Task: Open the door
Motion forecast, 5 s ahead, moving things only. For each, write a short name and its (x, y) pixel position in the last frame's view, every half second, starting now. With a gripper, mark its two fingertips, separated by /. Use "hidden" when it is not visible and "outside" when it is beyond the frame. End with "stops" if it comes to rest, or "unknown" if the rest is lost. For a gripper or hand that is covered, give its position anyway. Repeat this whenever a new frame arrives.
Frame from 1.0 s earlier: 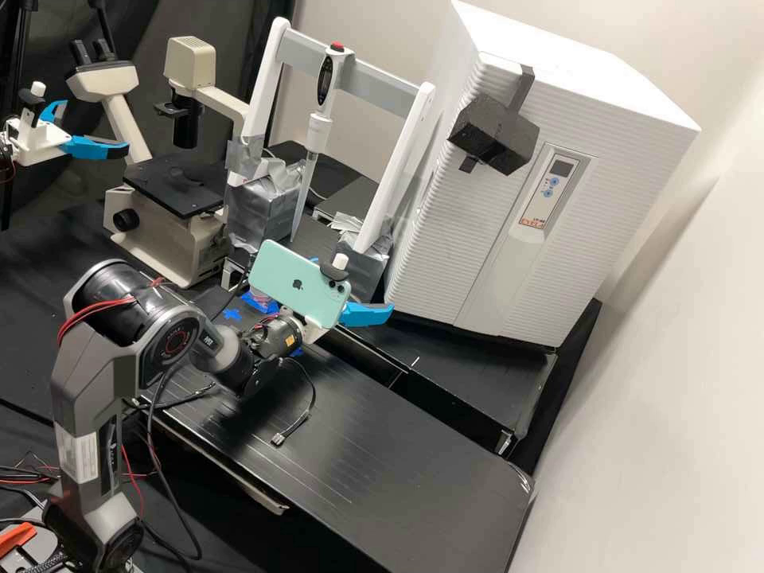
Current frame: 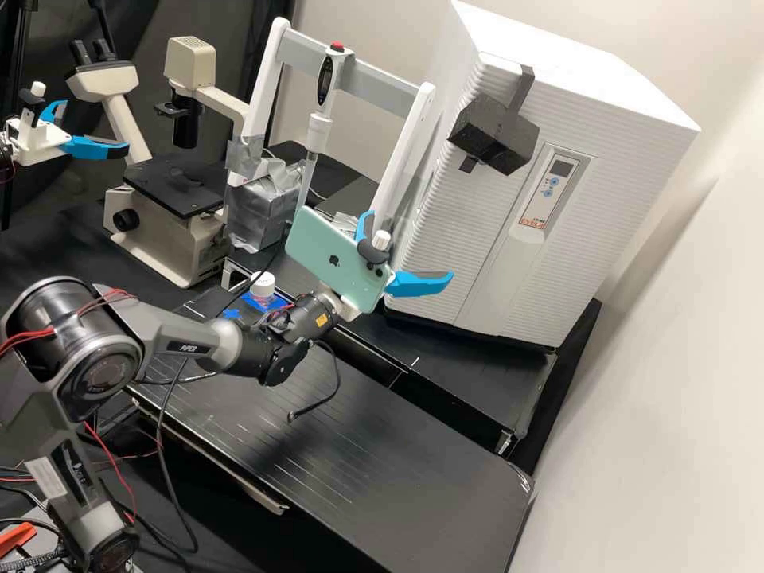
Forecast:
white incubator door: (526, 205) (526, 205) (526, 205) (526, 205) (526, 205) (526, 205) (526, 206) (529, 209) (540, 222) (551, 235) (563, 248)
right gripper: (374, 212)/(452, 273) (390, 198)/(464, 253) (406, 183)/(476, 234) (419, 180)/(481, 223) (430, 185)/(477, 216) (437, 190)/(471, 212) (436, 191)/(466, 211) (437, 198)/(464, 215) (455, 224)/(477, 242) (473, 251)/(489, 268) (420, 224)/(447, 246)

